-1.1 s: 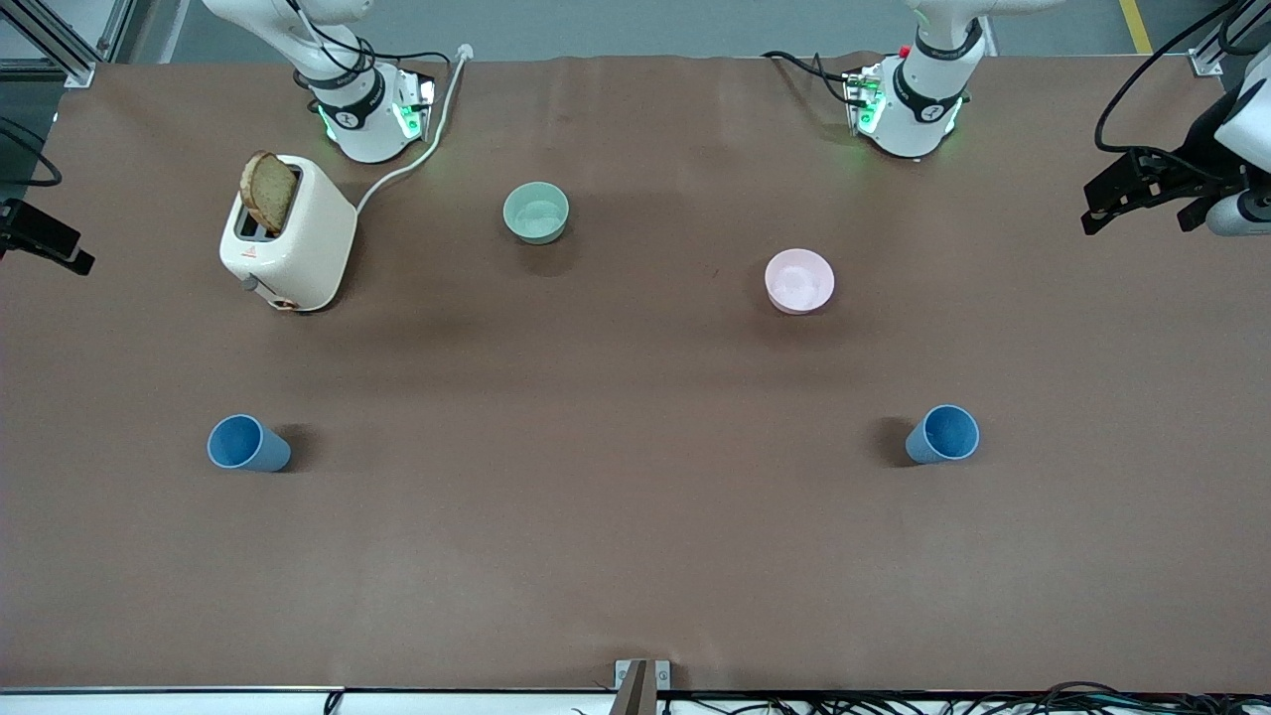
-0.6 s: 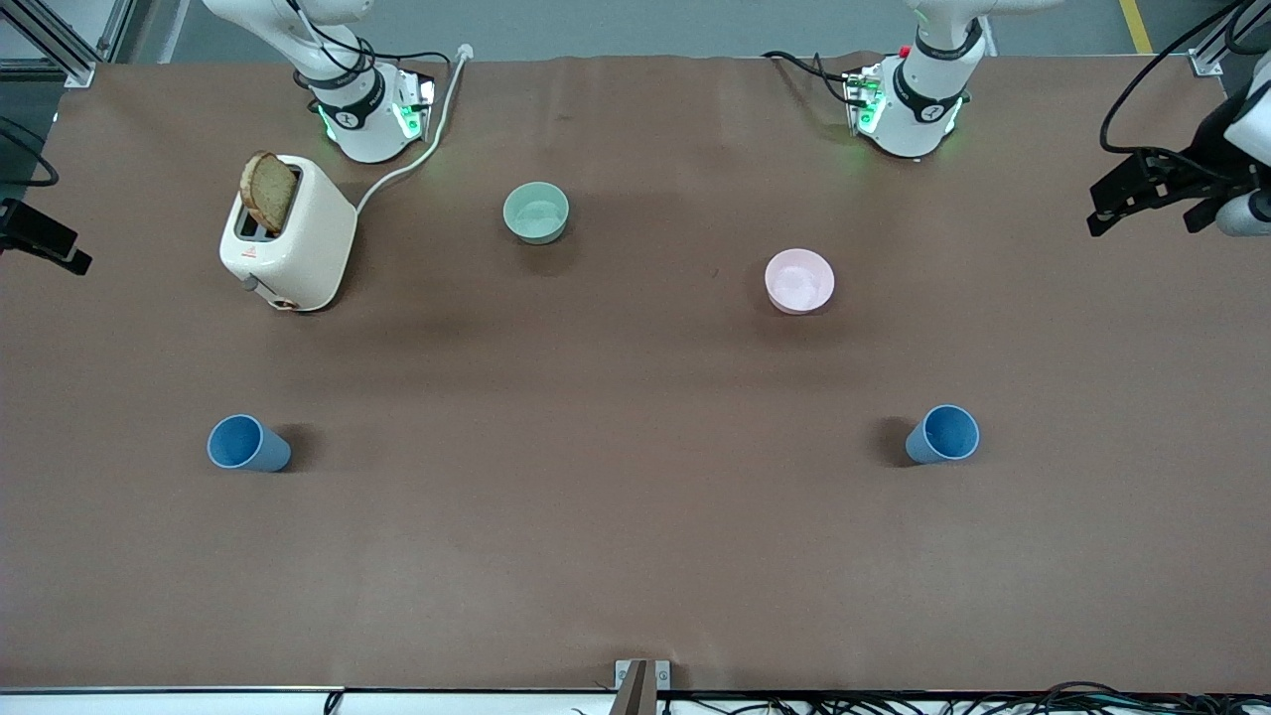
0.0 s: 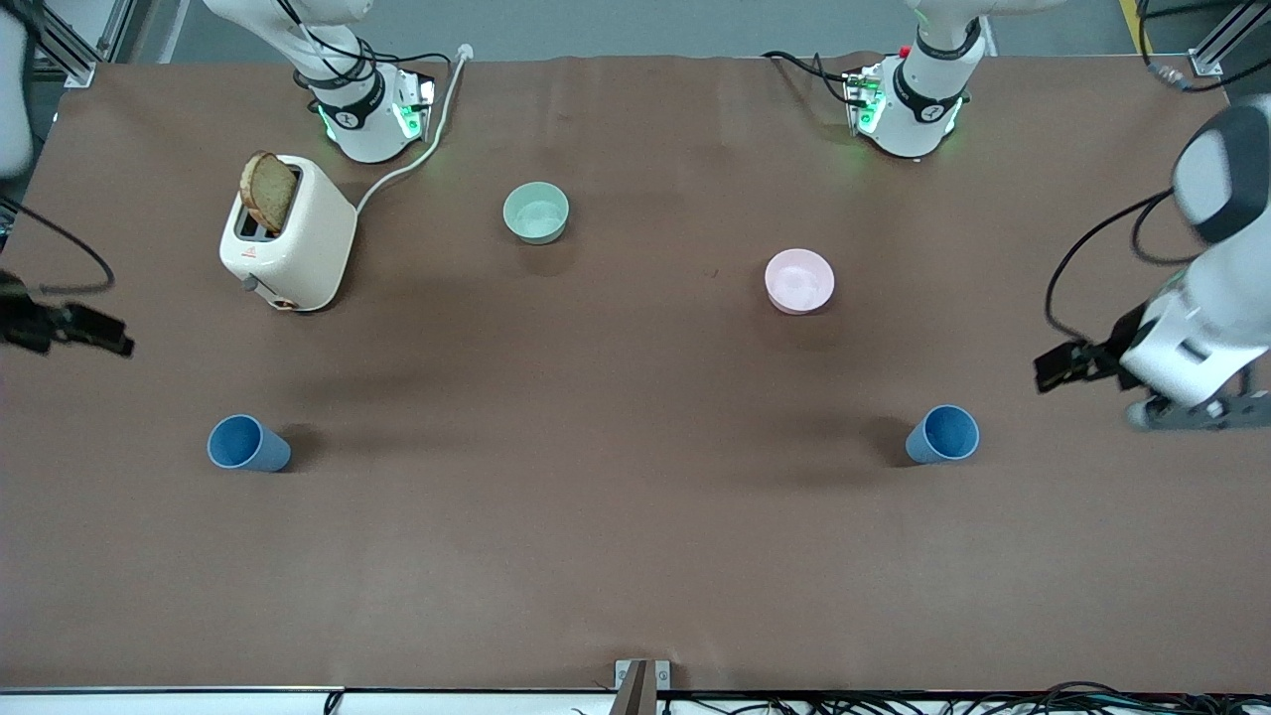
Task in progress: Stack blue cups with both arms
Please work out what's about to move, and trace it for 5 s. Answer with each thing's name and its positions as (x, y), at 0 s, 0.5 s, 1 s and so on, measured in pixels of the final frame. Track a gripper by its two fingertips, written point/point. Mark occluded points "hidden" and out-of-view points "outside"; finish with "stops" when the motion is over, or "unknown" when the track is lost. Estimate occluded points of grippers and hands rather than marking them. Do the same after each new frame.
blue cup: (248, 445) (248, 445) (248, 445) (248, 445) (240, 449) (211, 464) (271, 471) (401, 428) (496, 382) (591, 336) (647, 310)
blue cup: (943, 435) (943, 435) (941, 433) (923, 428) (846, 412) (693, 354) (639, 334) stops
robot's left gripper: (1044, 385)/(1119, 382) (972, 427)/(1031, 425) (956, 429)/(992, 428) (964, 429)/(968, 429) (864, 410)/(867, 409) (703, 340)/(706, 339) (654, 323)/(658, 322) (655, 345)/(688, 331) (865, 342)/(928, 311) (1028, 284)/(1107, 266) (1091, 235)/(1181, 228)
robot's right gripper: (50, 345)/(127, 348) (136, 430)/(198, 431) (179, 442)/(236, 443) (214, 447)/(241, 448) (223, 452)/(224, 452) (167, 469)/(170, 469) (253, 472)/(255, 472) (384, 412)/(386, 413) (563, 307)/(565, 308) (608, 309)/(610, 310) (620, 300)/(623, 300)

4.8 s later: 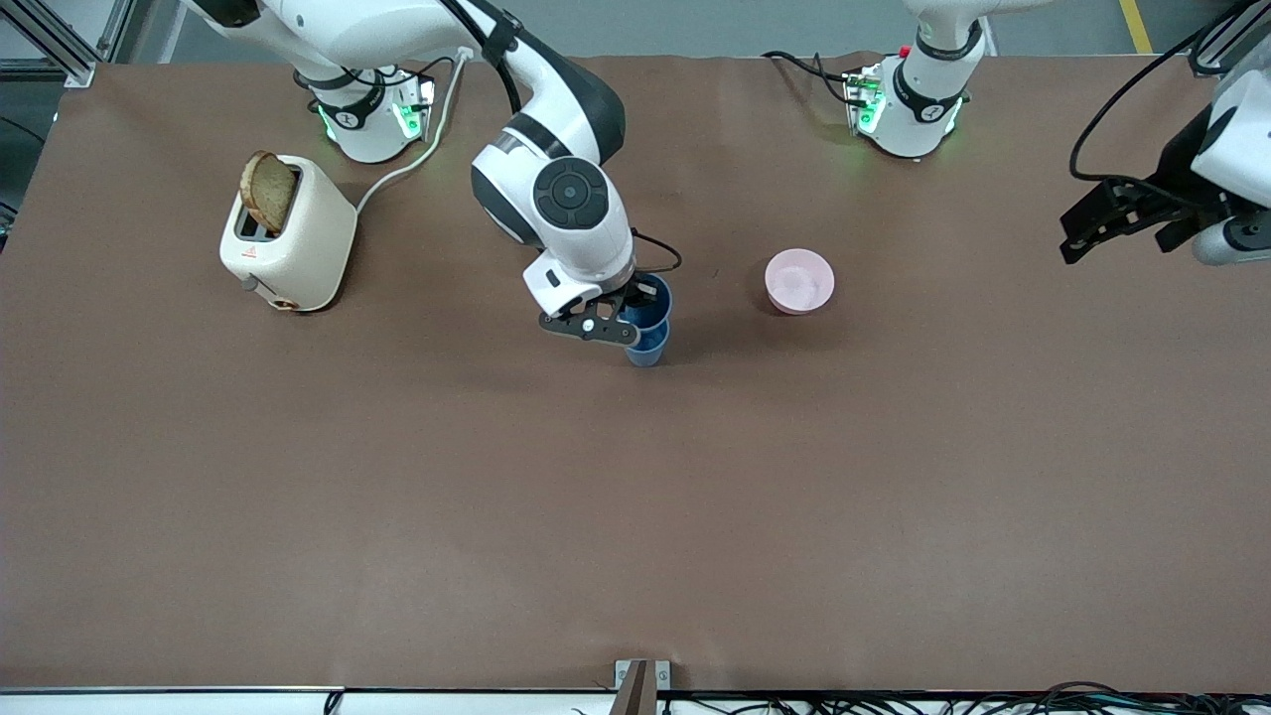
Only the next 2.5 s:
robot's left gripper: (1069, 255)/(1156, 245) (1093, 226)/(1182, 220) (1070, 218)/(1157, 215) stops
robot's right gripper: (618, 303)/(620, 304) (624, 302)/(627, 302) (626, 305)/(630, 306) (617, 306)/(636, 309) (515, 328)/(577, 344) (171, 321)/(253, 340)

